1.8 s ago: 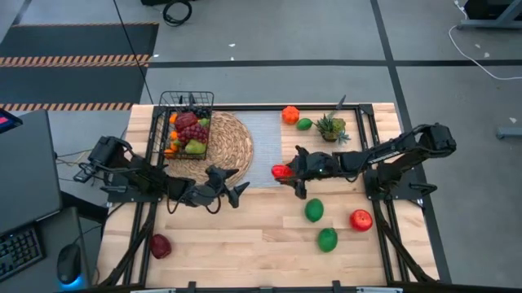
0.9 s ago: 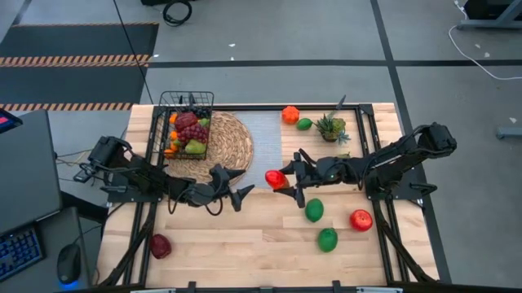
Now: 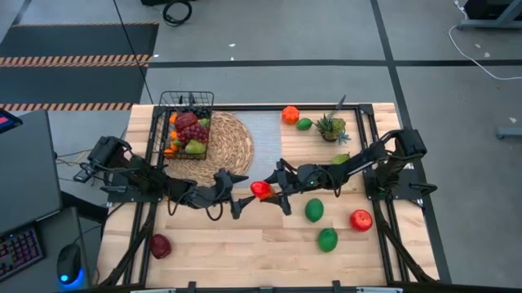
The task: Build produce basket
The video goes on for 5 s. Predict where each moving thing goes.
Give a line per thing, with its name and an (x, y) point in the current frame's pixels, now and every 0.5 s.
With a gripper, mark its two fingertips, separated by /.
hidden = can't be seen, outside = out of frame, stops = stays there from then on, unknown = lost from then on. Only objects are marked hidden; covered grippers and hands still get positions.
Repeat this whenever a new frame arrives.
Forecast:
red-orange mango: (263, 190) (263, 186) (261, 174) (260, 177) (259, 185) (259, 188) (259, 188) (259, 187) (255, 184) (242, 166) (214, 130)
robot's left gripper: (250, 175)/(258, 193) (248, 173)/(257, 190) (247, 172)/(256, 191) (247, 171)/(256, 189) (249, 170)/(257, 190) (251, 172)/(258, 191) (262, 173)/(270, 192) (263, 176)/(268, 189) (260, 174)/(266, 186) (245, 157)/(254, 167) (211, 117)/(224, 124)
robot's right gripper: (259, 198)/(258, 183) (259, 193)/(259, 178) (257, 181)/(258, 168) (256, 191)/(254, 177) (257, 198)/(255, 183) (256, 199)/(254, 185) (257, 200)/(255, 186) (256, 199)/(255, 183) (258, 196)/(257, 177) (265, 183)/(267, 165) (268, 184)/(269, 166)

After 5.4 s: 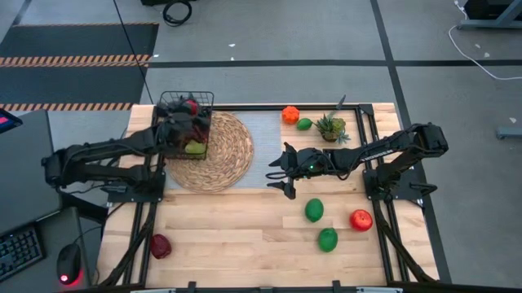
robot's left gripper: (185, 98)/(199, 103) (175, 99)/(194, 107) (184, 103)/(204, 111) (210, 128)/(226, 141) (210, 178)/(220, 191) (174, 219)/(186, 233) (174, 238)/(179, 258) (163, 236)/(153, 259) (162, 234)/(148, 254) (170, 237)/(157, 257) (173, 237)/(164, 254)

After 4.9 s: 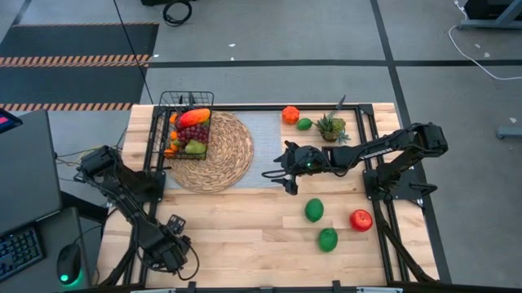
dark red apple: hidden hidden hidden hidden (186, 125) (176, 115) (168, 115) (166, 126) stops
robot's left gripper: (173, 236)/(162, 255) (174, 233)/(167, 250) (179, 199)/(175, 217) (206, 155)/(215, 170) (198, 115)/(210, 130) (170, 96)/(186, 106) (152, 110)/(168, 125) (158, 103)/(174, 119) (221, 104)/(237, 120) (261, 142)/(271, 160) (260, 173)/(263, 192)
robot's right gripper: (272, 181)/(274, 162) (272, 181)/(274, 163) (272, 181)/(274, 163) (273, 182)/(275, 163) (275, 183)/(277, 165) (276, 183)/(278, 165) (277, 183)/(279, 166) (275, 179)/(277, 161) (280, 172)/(285, 155) (297, 168)/(303, 153) (300, 183)/(303, 169)

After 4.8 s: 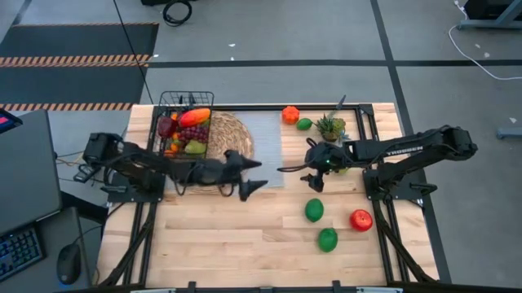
large green lime: (314, 210) (314, 210) (313, 211) (313, 212) (317, 211) (319, 210) (316, 209) (296, 195) (277, 196) (267, 196) (260, 196)
robot's left gripper: (262, 163)/(268, 180) (259, 179)/(262, 200) (258, 190)/(259, 211) (257, 192)/(258, 214) (257, 193)/(258, 214) (257, 193)/(258, 214) (257, 192)/(258, 213) (256, 187)/(259, 208) (255, 182)/(260, 203) stops
robot's right gripper: (301, 178)/(305, 163) (311, 209)/(311, 193) (317, 217)/(316, 199) (313, 224)/(312, 205) (318, 227)/(317, 208) (325, 224)/(325, 205) (322, 217)/(322, 202) (298, 204)/(298, 189) (275, 205)/(274, 189) (260, 212)/(259, 197) (256, 208)/(254, 193)

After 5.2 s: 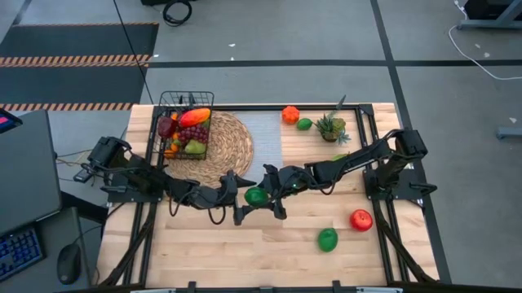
large green lime: (257, 196) (257, 191) (245, 167) (224, 136) (206, 115) hidden hidden (192, 104) stops
robot's left gripper: (257, 182)/(262, 202) (257, 182)/(261, 195) (250, 167)/(258, 181) (220, 128)/(232, 138) (184, 100)/(199, 106) (178, 96)/(192, 100) (174, 100)/(190, 105) (180, 102)/(197, 109) (202, 104)/(219, 114) (232, 138)/(247, 149) (239, 155)/(252, 167)
robot's right gripper: (256, 208)/(254, 192) (261, 202)/(260, 184) (276, 189)/(278, 172) (272, 184)/(275, 167) (269, 184)/(273, 167) (267, 183)/(270, 165) (266, 179)/(269, 162) (267, 179)/(270, 161) (271, 174)/(275, 157) (277, 167)/(282, 151) (312, 158)/(321, 143)

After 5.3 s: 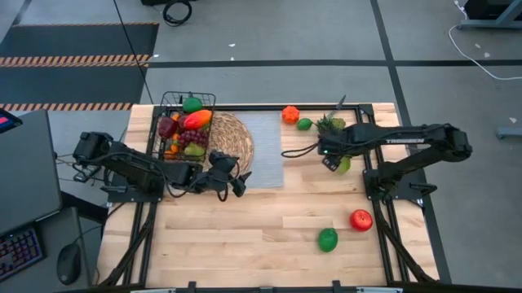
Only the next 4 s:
green pear: (341, 163) (341, 163) hidden hidden hidden (316, 173) (303, 174) (283, 175) (267, 176)
robot's left gripper: (240, 158)/(252, 171) (241, 159)/(252, 173) (242, 162)/(253, 177) (242, 162)/(253, 176) (241, 162)/(253, 176) (241, 162)/(253, 176) (242, 162)/(253, 176) (249, 167)/(257, 186) (259, 168)/(266, 187)
robot's right gripper: (333, 155)/(345, 142) (342, 158)/(357, 148) (339, 168)/(352, 157) (334, 162)/(347, 152) (331, 162)/(343, 152) (323, 167)/(330, 161) (296, 171)/(300, 164) (279, 174)/(281, 166) (267, 177)/(269, 169)

